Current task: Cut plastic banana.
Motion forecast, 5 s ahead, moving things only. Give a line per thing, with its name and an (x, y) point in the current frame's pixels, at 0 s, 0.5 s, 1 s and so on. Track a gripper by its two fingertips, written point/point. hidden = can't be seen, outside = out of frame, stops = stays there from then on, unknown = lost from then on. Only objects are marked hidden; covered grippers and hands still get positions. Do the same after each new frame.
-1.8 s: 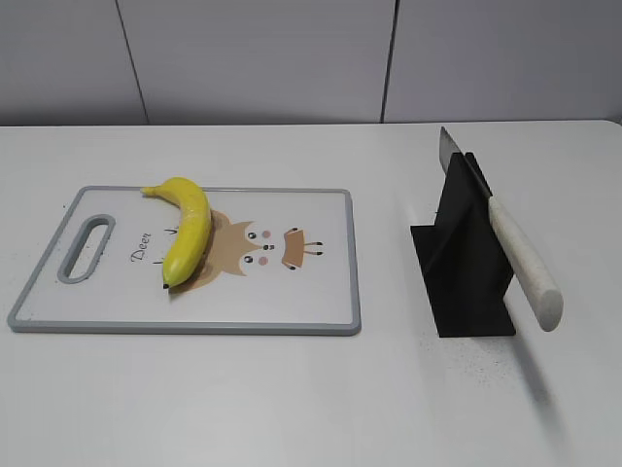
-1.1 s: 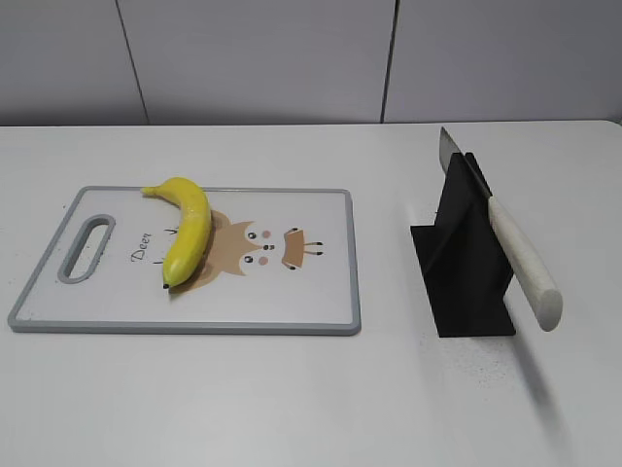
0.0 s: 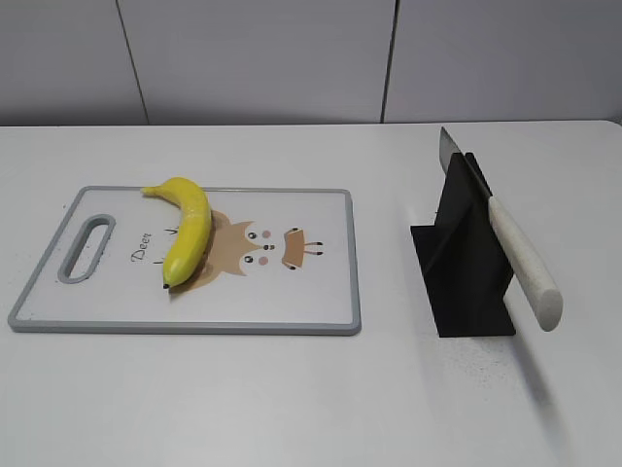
robot's right gripper: outside outside outside outside outside outside outside outside outside (570, 210)/outside (508, 267)/(564, 261)

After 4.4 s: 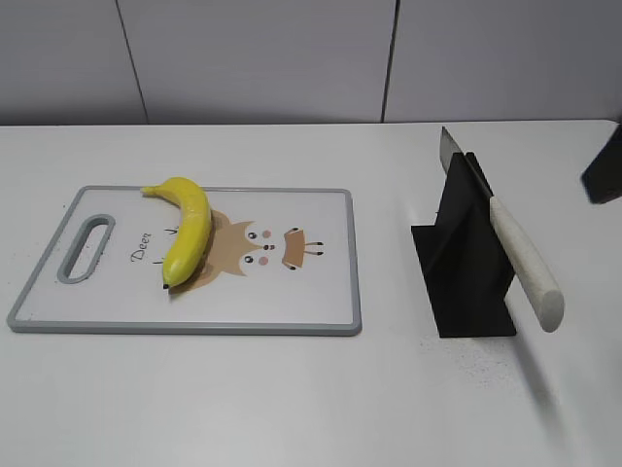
white-handled kitchen knife: (495, 214) (495, 214) (495, 214) (495, 214) (497, 213) (507, 193) (522, 145) (526, 77) (498, 54) (452, 64) (385, 90)
robot's right gripper: (602, 187)/outside (512, 259)/(569, 252) (499, 287)/(551, 281) (496, 293)/(544, 289) (514, 298)/(536, 297) (523, 271)/(545, 270) (541, 231)/(565, 230) (544, 142)/(568, 142) (539, 141)/(558, 135) (516, 131)/(528, 120) (474, 144)/(478, 131)

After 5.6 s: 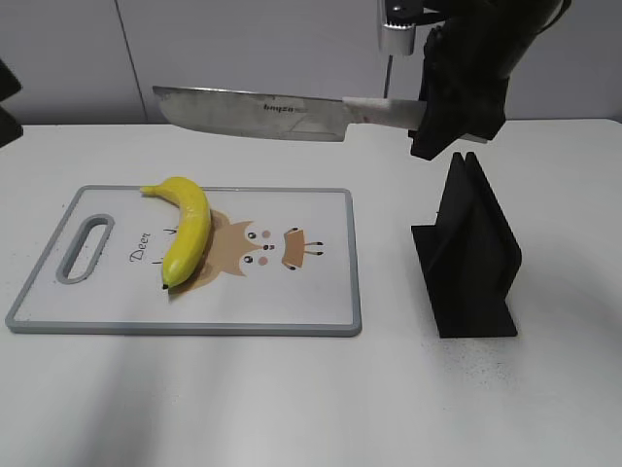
white-handled kitchen knife: (316, 116) (280, 125) (244, 135) (223, 145) (223, 168) (225, 192) (225, 196) (224, 189) (222, 176) (220, 163) (224, 149)
robot's left gripper: (2, 84)/(5, 140) (90, 79)/(84, 128) (124, 116)/(121, 149) (138, 142)/(138, 142) (155, 173)/(155, 173) (175, 210)/(175, 210) (179, 216)/(179, 216) (177, 212)/(177, 213) (166, 183)/(166, 184) (174, 149)/(177, 195) (137, 44)/(151, 101)
robot's right gripper: (420, 154)/(418, 141) (346, 154)/(343, 141) (327, 160)/(325, 147) (320, 160)/(318, 147) (317, 185)/(316, 174) (315, 211)/(314, 201) (316, 213)/(314, 203) (315, 209)/(314, 198) (311, 181)/(309, 170) (307, 181)/(306, 171) (308, 168)/(308, 158)

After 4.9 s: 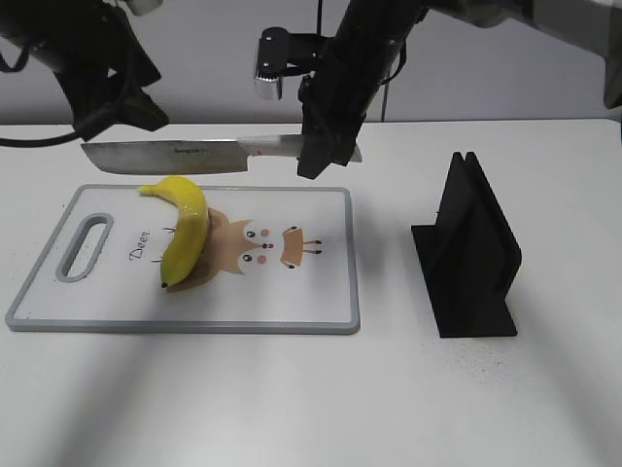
white-handled kitchen knife: (220, 155) (238, 127) (279, 59) (326, 33) (398, 92) (452, 139) (489, 158) (526, 176) (552, 187) (543, 184) (533, 199)
robot's left gripper: (152, 71)/(160, 126) outside/(115, 28) outside outside outside stops
robot's right gripper: (306, 173)/(306, 162) (324, 159)/(326, 148) (328, 110)/(339, 105) (369, 88)/(385, 85) (435, 162)/(453, 159) (487, 217)/(508, 214) (568, 253)/(593, 252) (604, 258)/outside (568, 257)/(594, 258) (553, 246)/(578, 247) (542, 263)/(566, 264)

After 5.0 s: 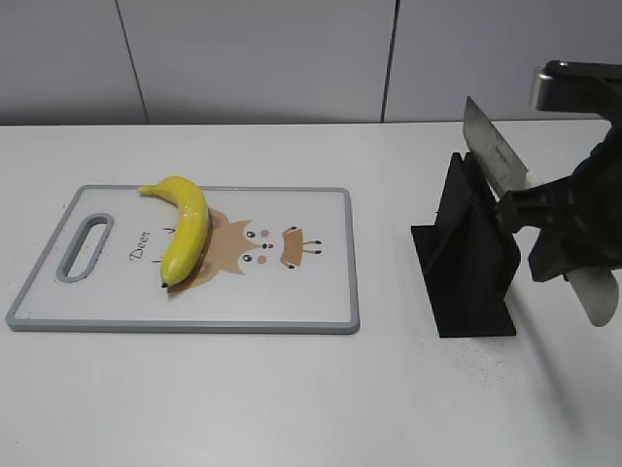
white-handled kitchen knife: (533, 199) (519, 201) (503, 213) (501, 206) (497, 218) stops
robot's right gripper: (542, 263)/(566, 264) (527, 261)/(551, 262) (508, 275)/(531, 275) (507, 268)/(529, 268) (498, 276)/(529, 275) (475, 263)/(552, 264) (566, 113)/outside outside outside outside outside

